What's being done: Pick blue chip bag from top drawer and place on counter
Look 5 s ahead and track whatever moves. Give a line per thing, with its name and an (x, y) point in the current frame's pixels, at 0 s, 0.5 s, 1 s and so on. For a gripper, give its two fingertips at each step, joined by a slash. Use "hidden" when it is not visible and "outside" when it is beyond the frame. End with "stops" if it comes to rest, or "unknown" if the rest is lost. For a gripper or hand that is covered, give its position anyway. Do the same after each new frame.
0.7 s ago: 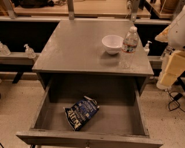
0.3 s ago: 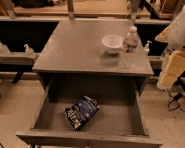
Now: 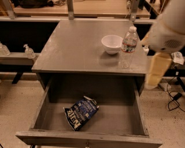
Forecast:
robot gripper: (141, 42)/(150, 87) (120, 44)/(131, 86) (103, 49)/(119, 88) (88, 56)/(109, 93) (73, 62)/(99, 98) (72, 74)/(99, 106) (71, 86)/(98, 114) (69, 98)/(98, 121) (67, 104)/(95, 124) (67, 106)/(93, 125) (72, 107)/(91, 123)

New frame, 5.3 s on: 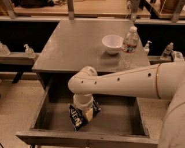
blue chip bag: (83, 113) (85, 106) (87, 99) (87, 87) (83, 73) (77, 58) (71, 43) (71, 40) (71, 40) (71, 46) (70, 46)
robot gripper: (77, 109)/(89, 121) (79, 102)/(90, 113) (81, 94)/(90, 105) (81, 81)/(91, 93) (77, 66)/(87, 78) (71, 51)/(81, 64) (65, 36)/(75, 49) (64, 34)/(73, 45) (65, 34)/(73, 44) (61, 32)/(76, 50) (62, 23)/(83, 52)

